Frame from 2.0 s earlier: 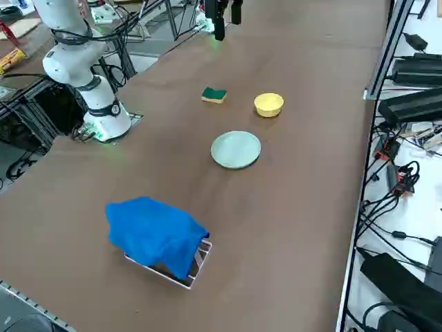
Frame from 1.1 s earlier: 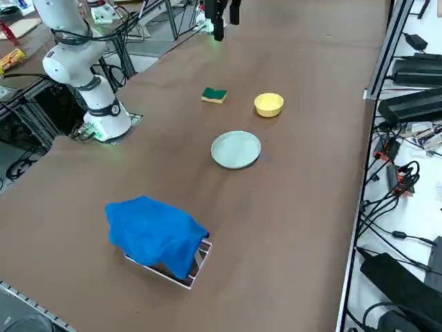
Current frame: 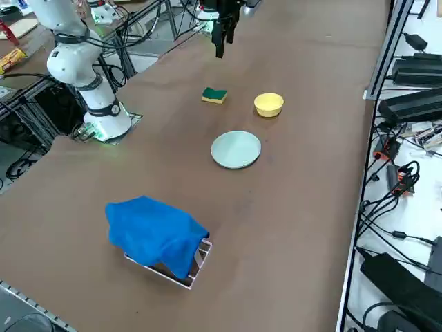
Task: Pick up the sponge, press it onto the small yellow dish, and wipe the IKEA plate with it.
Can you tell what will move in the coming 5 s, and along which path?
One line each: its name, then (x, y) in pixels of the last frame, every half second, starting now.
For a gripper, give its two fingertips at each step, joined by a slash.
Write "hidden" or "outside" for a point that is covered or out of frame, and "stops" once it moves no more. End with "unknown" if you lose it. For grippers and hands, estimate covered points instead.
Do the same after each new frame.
gripper: (219, 57)/(230, 43) (220, 66)/(230, 54) (221, 78)/(230, 66) (223, 91)/(230, 79) (218, 96)/(225, 85) (214, 97)/(221, 86) (212, 99)/(219, 89) (211, 100)/(217, 90) (210, 100)/(216, 89) (209, 101)/(215, 91) (209, 102)/(214, 94)

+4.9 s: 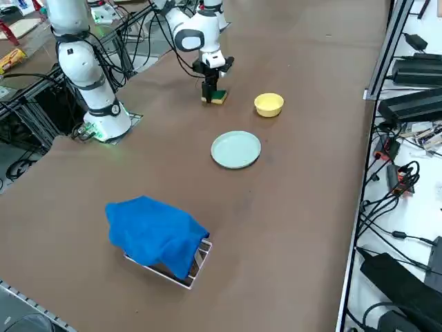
green and yellow sponge: (214, 96) (215, 96) (218, 94) (224, 86) (230, 79) (240, 76) (250, 73) (255, 79) (258, 87) (261, 94) (263, 98)
gripper: (209, 102)/(215, 93) (211, 100)/(214, 97) (214, 97)/(216, 95) (218, 91)/(220, 88) (227, 80)/(229, 77) (236, 72)/(238, 69) (245, 73)/(247, 70) (253, 82)/(255, 78) (256, 91)/(258, 87) (255, 97)/(256, 94) (257, 99)/(258, 96)

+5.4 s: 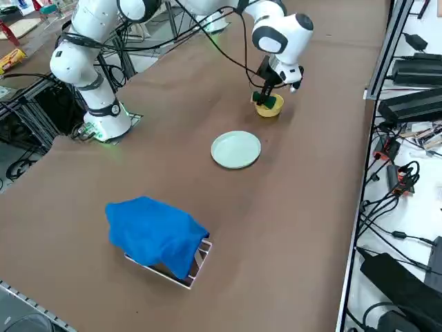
green and yellow sponge: (264, 101) (264, 102) (265, 103) (265, 104) (265, 104) (265, 104) (265, 104) (266, 104) (266, 104) (268, 98) (270, 91)
gripper: (259, 103)/(260, 100) (260, 106)/(261, 102) (260, 107)/(261, 104) (260, 108)/(261, 104) (260, 108)/(261, 105) (260, 108)/(261, 105) (260, 108)/(261, 105) (260, 109)/(261, 106) (261, 109)/(262, 106) (266, 104)/(267, 101) (272, 88)/(273, 85)

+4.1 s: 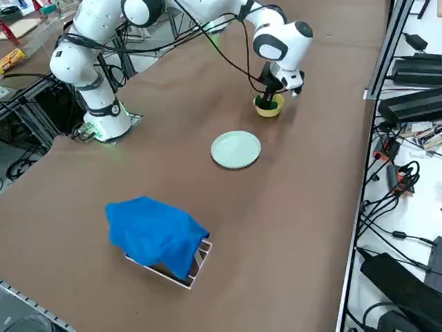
green and yellow sponge: (266, 104) (268, 97) (270, 90) (268, 89) (253, 107) (239, 124) (231, 134) (229, 141) (227, 149) (230, 154) (236, 155)
gripper: (261, 108)/(262, 105) (268, 100)/(269, 97) (271, 87)/(272, 83) (265, 94)/(266, 90) (247, 115)/(248, 111) (234, 128)/(235, 125) (225, 137)/(227, 134) (225, 143)/(227, 140) (221, 152)/(223, 148) (224, 158)/(226, 154) (231, 161)/(232, 157)

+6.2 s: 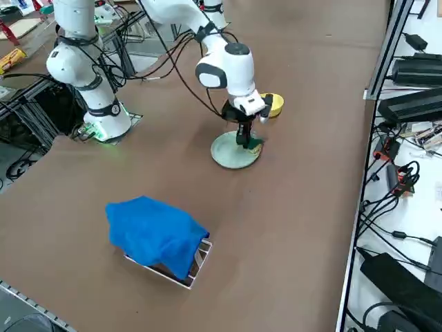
green and yellow sponge: (250, 145) (247, 142) (245, 140) (241, 138) (234, 140) (228, 145) (227, 154) (238, 154) (243, 151) (242, 146) (240, 140)
gripper: (247, 146)/(248, 143) (247, 143)/(248, 140) (243, 142)/(245, 138) (237, 140)/(239, 137) (229, 142)/(230, 139) (223, 149)/(225, 145) (222, 157)/(223, 153) (234, 161)/(235, 158) (244, 152)/(245, 148) (245, 144)/(246, 140) (238, 143)/(239, 140)

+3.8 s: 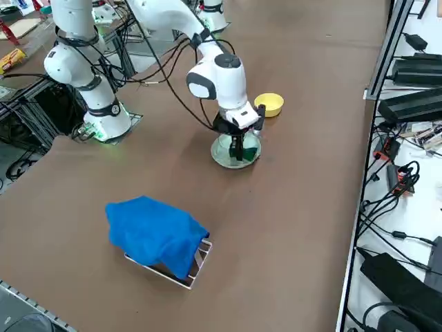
green and yellow sponge: (244, 154) (242, 149) (241, 143) (239, 140) (237, 145) (235, 150) (241, 142) (244, 137) (244, 135) (243, 129) (243, 120)
gripper: (239, 158)/(240, 155) (246, 146)/(247, 142) (242, 143)/(243, 140) (233, 144)/(234, 141) (227, 153)/(228, 149) (231, 154)/(232, 150) (240, 148)/(241, 144) (240, 141)/(241, 137) (239, 140)/(240, 136) (239, 140)/(240, 136) (240, 132)/(241, 128)

